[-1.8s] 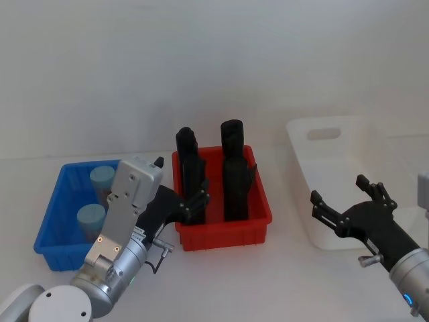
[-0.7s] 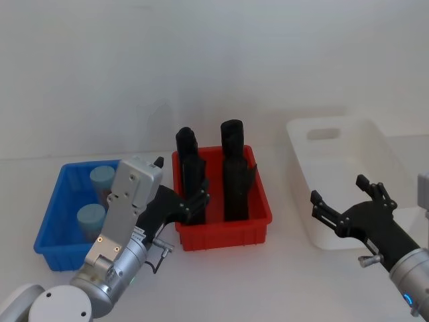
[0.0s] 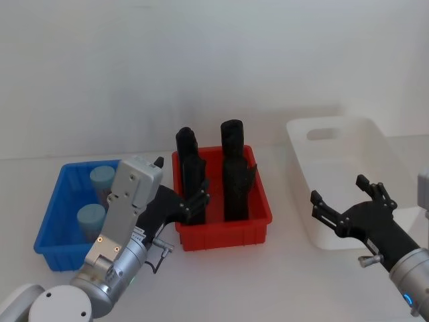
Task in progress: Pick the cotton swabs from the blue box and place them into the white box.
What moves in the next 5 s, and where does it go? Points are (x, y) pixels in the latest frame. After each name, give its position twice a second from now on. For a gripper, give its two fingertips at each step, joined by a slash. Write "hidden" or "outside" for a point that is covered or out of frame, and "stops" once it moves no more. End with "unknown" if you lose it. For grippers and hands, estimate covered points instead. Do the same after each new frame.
cotton swab jar with blue lid: (93, 223) (93, 223) hidden hidden (93, 223) (93, 223) (93, 223) (92, 222) (90, 221) (109, 196) (128, 172)
robot's left gripper: (160, 163)/(204, 183) (151, 161)/(194, 180) (121, 165)/(164, 180) (95, 184)/(136, 195) (80, 198)/(120, 209) (73, 203)/(111, 214) (69, 208)/(106, 218) (72, 209)/(103, 217) (75, 206)/(99, 212) (82, 177)/(107, 185) (109, 147)/(134, 160)

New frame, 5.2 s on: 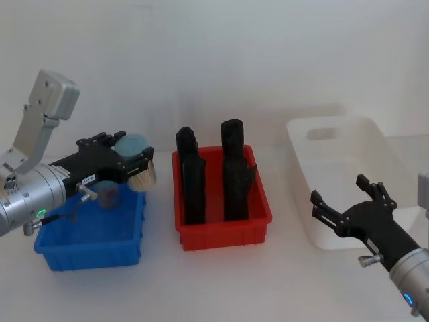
cotton swab jar with blue lid: (136, 162) (164, 161) (192, 159) (207, 158) (209, 159) (210, 159) (210, 159) (210, 159) (209, 159) (206, 159) (212, 158)
robot's left gripper: (124, 139)/(148, 153) (169, 130)/(191, 149) (192, 128)/(214, 149) (199, 128)/(220, 150) (201, 128)/(222, 150) (202, 128)/(223, 150) (202, 128)/(223, 150) (202, 128)/(223, 150) (202, 128)/(223, 150) (197, 124)/(226, 155) (196, 123)/(227, 156)
robot's right gripper: (314, 194)/(357, 179) (314, 194)/(357, 179) (308, 195)/(352, 178) (280, 199)/(320, 174) (246, 200)/(282, 166) (226, 191)/(259, 152) (212, 189)/(243, 150) (195, 187)/(224, 149) (188, 176)/(206, 152) (185, 176)/(202, 153) (191, 175)/(208, 152)

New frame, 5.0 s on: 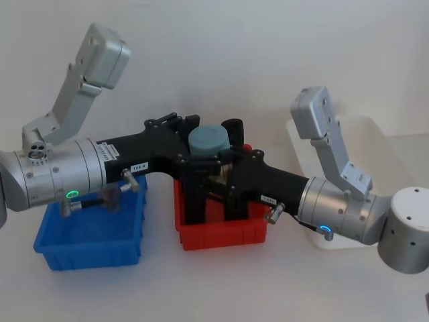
cotton swab jar with blue lid: (212, 158) (248, 151) (293, 142) (337, 137) (359, 152) (364, 211) (371, 209) stops
robot's left gripper: (196, 123)/(227, 156) (196, 123)/(227, 156) (196, 123)/(227, 156) (196, 123)/(227, 156) (196, 123)/(227, 156) (196, 123)/(227, 156) (196, 123)/(227, 156) (196, 124)/(227, 156) (189, 131)/(223, 161) (180, 140)/(217, 168) (170, 152)/(211, 176)
robot's right gripper: (191, 175)/(208, 152) (226, 163)/(245, 145) (273, 149)/(295, 135) (314, 145)/(338, 135) (340, 159)/(363, 153) (340, 169)/(374, 161) (343, 159)/(381, 149) (344, 152)/(383, 142) (336, 163)/(376, 151) (326, 178)/(367, 164) (316, 191)/(359, 176)

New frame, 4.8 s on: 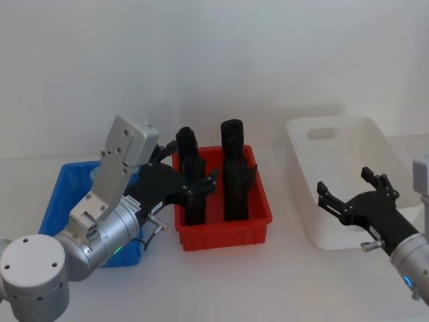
black roll of bags: (237, 188) (237, 188) (237, 188) (237, 188) (237, 188) (237, 188) (237, 188) (238, 185) (242, 168) (261, 157) (300, 152)
robot's left gripper: (174, 147)/(213, 172) (164, 159)/(206, 181) (161, 163)/(204, 184) stops
robot's right gripper: (320, 186)/(362, 171) (314, 194)/(358, 179) (313, 194)/(357, 178) (297, 189)/(337, 173) (266, 185)/(302, 166) (235, 185)/(268, 165) (217, 187)/(248, 166) (218, 180)/(237, 167) (223, 163)/(239, 153) (244, 131)/(263, 121) (293, 113)/(314, 104)

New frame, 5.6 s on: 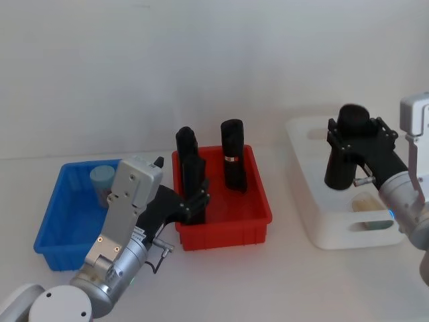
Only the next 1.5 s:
black roll of bags: (347, 147) (343, 161) (340, 175) (339, 184)
robot's right gripper: (332, 122)/(358, 115) (323, 136)/(365, 123) (322, 139)/(364, 126) (322, 140)/(363, 127)

